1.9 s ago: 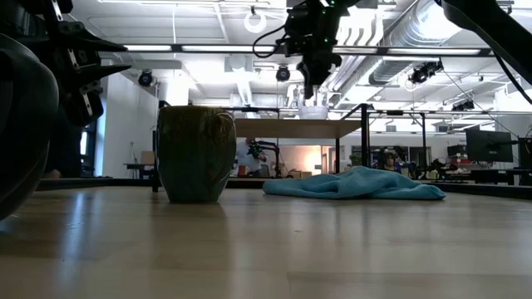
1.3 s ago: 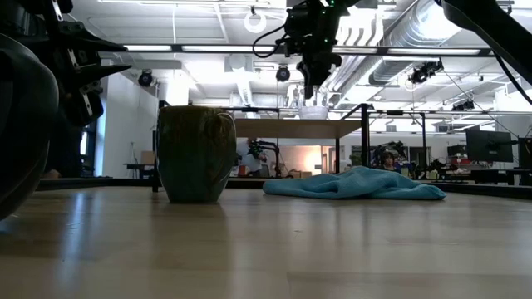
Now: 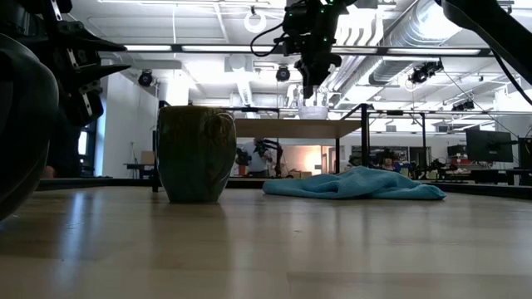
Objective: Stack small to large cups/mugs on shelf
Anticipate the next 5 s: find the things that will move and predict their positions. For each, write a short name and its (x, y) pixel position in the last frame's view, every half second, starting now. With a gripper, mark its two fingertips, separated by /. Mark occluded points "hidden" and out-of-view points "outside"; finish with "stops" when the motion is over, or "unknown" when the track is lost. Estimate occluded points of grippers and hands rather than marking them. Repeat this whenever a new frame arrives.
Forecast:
robot's right gripper: (306, 99)/(304, 99) (309, 100)/(306, 99) (308, 99)/(305, 99) (309, 99)/(305, 98) (308, 98)/(304, 98) (304, 97)/(301, 96) (307, 98)/(303, 97) (311, 99)/(307, 98) (312, 99)/(308, 98) (315, 87)/(311, 86) (322, 43)/(319, 43)

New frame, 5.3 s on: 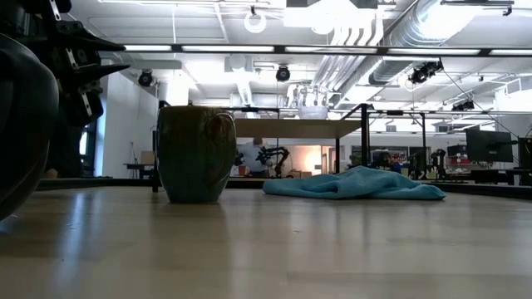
robot's left gripper: (128, 63)/(125, 50) (128, 63)/(125, 50) (128, 63)/(125, 50) (128, 63)/(125, 50) (129, 64)/(126, 51) (132, 65)/(129, 52) (112, 45)/(106, 29) (72, 24)/(65, 6) (1, 25)/outside outside outside
robot's right gripper: outside outside outside outside outside outside outside outside outside outside (397, 7)/(390, 23)

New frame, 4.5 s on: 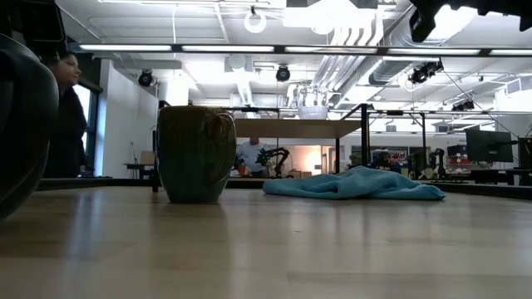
robot's left gripper: outside outside outside outside outside outside outside (17, 41)/outside outside outside outside
robot's right gripper: outside (397, 7)/(390, 23) (398, 15)/(392, 30) (400, 17)/(394, 33) (400, 18)/(393, 34) (399, 20)/(393, 35) (399, 20)/(392, 35) (398, 21)/(392, 37) (401, 28)/(395, 43) stops

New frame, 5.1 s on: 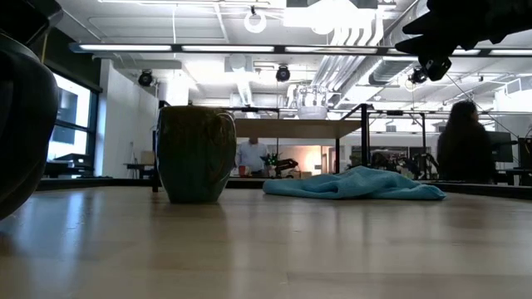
black mug: (15, 127) (15, 127) (15, 127) (15, 127) (24, 112) (32, 105) (44, 101) (47, 106) (46, 116) (44, 126) (42, 133)
robot's left gripper: outside outside outside outside outside outside (11, 99)/(11, 99) (66, 86)/(66, 86) (65, 97)/(65, 97) (62, 108)/(62, 108) (61, 109)/(61, 109)

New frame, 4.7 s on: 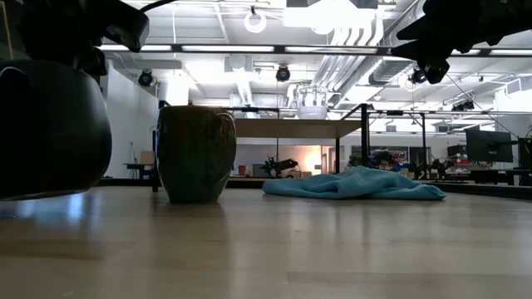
black mug: (43, 130) (41, 135) (39, 140) (37, 143) (38, 140) (50, 96) (88, 59) (143, 53) (195, 52) (220, 57) (239, 66)
robot's left gripper: (63, 108)/(63, 108) (54, 114)/(54, 114) (56, 117)/(55, 116) (60, 117)/(59, 116) (62, 118)/(62, 118) (71, 89)/(71, 89) (108, 53)/(108, 53) (150, 46)/(150, 46) (195, 46)/(195, 46) (219, 48)/(219, 48) (231, 56)/(231, 56)
robot's right gripper: (396, 37)/(391, 51) (396, 37)/(391, 51) (396, 37)/(391, 51) (396, 37)/(391, 51) (396, 37)/(391, 51) (396, 37)/(391, 51) (396, 36)/(391, 51) (396, 36)/(391, 51) (393, 47)/(389, 61) (389, 62)/(386, 75) (389, 62)/(386, 75)

